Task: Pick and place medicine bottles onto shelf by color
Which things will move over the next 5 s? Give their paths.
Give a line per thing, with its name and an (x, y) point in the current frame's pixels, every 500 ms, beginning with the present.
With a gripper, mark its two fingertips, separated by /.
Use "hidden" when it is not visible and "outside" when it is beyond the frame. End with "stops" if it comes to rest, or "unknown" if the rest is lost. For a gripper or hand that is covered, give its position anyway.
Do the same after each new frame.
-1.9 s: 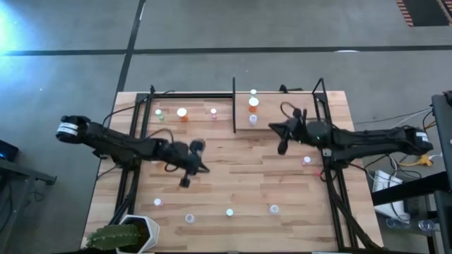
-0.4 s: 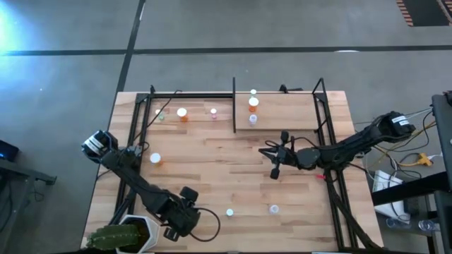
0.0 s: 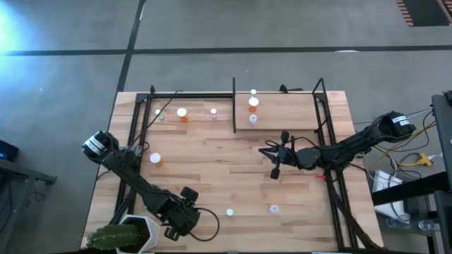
robot's left gripper: (193, 214)/(189, 223) (197, 210)/(195, 216) (236, 162)/(235, 168) (248, 150)/(247, 155) (246, 149)/(245, 155) (242, 150)/(241, 156) (246, 146)/(245, 154) (234, 154)/(232, 160) (209, 161)/(209, 161) (203, 161)/(202, 162) (203, 162)/(202, 162)
robot's right gripper: (259, 149)/(259, 149) (259, 149)/(259, 149) (262, 145)/(262, 145) (274, 138)/(274, 138) (273, 139)/(273, 139) (273, 139)/(273, 139) (273, 139)/(273, 139) (269, 147)/(272, 142) (257, 164)/(261, 151) (248, 159)/(252, 148) (240, 156)/(245, 146)

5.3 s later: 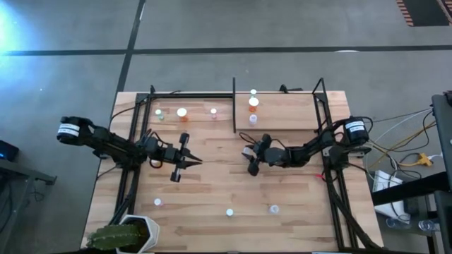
purple medicine bottle: (246, 152) (255, 140) (258, 122) (262, 104) (265, 96) stops
robot's left gripper: (202, 162)/(202, 162) (202, 162)/(202, 162) (202, 162)/(202, 162) (202, 162)/(202, 162) (202, 162)/(202, 162) (202, 162)/(202, 162) (202, 162)/(202, 162) (202, 162)/(202, 162) (202, 162)/(202, 163) (209, 173)/(209, 173) (210, 175)/(210, 176)
robot's right gripper: (242, 152)/(245, 146) (250, 138)/(253, 133) (270, 99)/(275, 97) (262, 93)/(267, 91) (264, 92)/(269, 90) (264, 92)/(270, 90) (263, 93)/(271, 90) (274, 99)/(281, 95) (287, 145)/(289, 142) (274, 186)/(276, 174) (252, 208)/(252, 193)

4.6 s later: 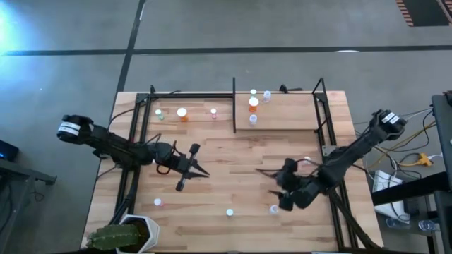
green medicine bottle: (230, 213) (230, 213) (230, 213) (230, 213) (230, 213) (235, 203) (258, 160) (275, 113) (268, 106) stops
robot's right gripper: (269, 190)/(271, 176) (250, 215)/(248, 200) (233, 219)/(231, 205) (229, 218)/(227, 204) (229, 215)/(228, 205) (230, 213)/(229, 208) (256, 158)/(257, 153) (276, 107)/(279, 105) (266, 103)/(269, 101) stops

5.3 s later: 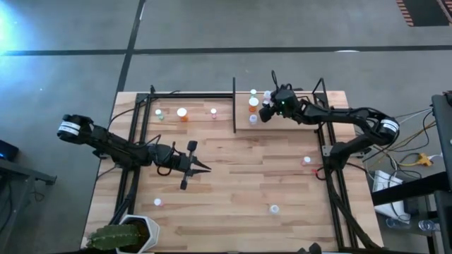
robot's right gripper: (264, 103)/(270, 99) (275, 115)/(282, 108) (298, 153)/(300, 151) (305, 164)/(312, 157) (302, 162)/(309, 155) (303, 162)/(310, 154) (304, 162)/(308, 157) (291, 158)/(294, 154) (267, 124)/(270, 119) (268, 118)/(271, 113) (269, 113)/(274, 105)

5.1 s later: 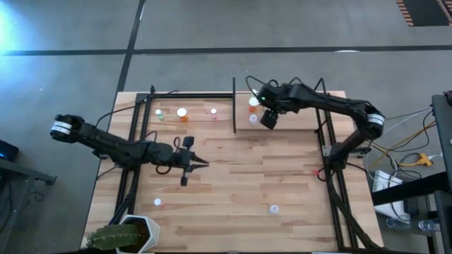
orange medicine bottle: (182, 115) (182, 115) hidden (182, 115) (182, 115) (181, 117) (194, 137) (229, 164) (246, 164) stops
robot's left gripper: (210, 163)/(209, 164) (202, 142)/(202, 142) (190, 118)/(190, 119) (184, 104)/(189, 112) (179, 108)/(185, 116) (180, 111)/(183, 117) (185, 127)/(187, 134) (233, 159)/(231, 168) (247, 155)/(246, 163) (246, 152)/(245, 164) (241, 149)/(239, 158)
robot's right gripper: (270, 112)/(275, 104) (265, 138)/(265, 137) (263, 158)/(263, 156) (261, 160)/(261, 159) (261, 160)/(261, 159) (261, 160)/(261, 159) (262, 160)/(262, 159) (272, 155)/(273, 154) (278, 152)/(278, 151) (276, 155)/(277, 154) (266, 160)/(268, 155)

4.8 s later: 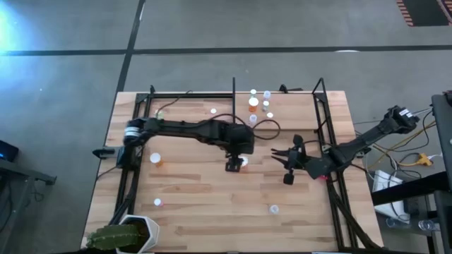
orange medicine bottle: (243, 163) (243, 164) (244, 164) (243, 169) (236, 177) (228, 186) (222, 193) hidden (229, 185) (231, 185) (237, 176)
robot's left gripper: (245, 147)/(243, 160) (226, 154)/(226, 158) (205, 154)/(205, 155) (205, 154)/(205, 156) (205, 154)/(205, 156) (200, 179)/(199, 180) (208, 196)/(205, 203) (205, 188)/(203, 195) stops
robot's right gripper: (272, 156)/(272, 154) (254, 171)/(256, 158) (241, 167)/(244, 155) (241, 163)/(243, 156) (252, 147)/(255, 141) (242, 168)/(245, 156) (230, 183)/(234, 171) (223, 185)/(229, 171) (226, 183)/(232, 170) (228, 181)/(233, 170) (228, 172)/(232, 164)

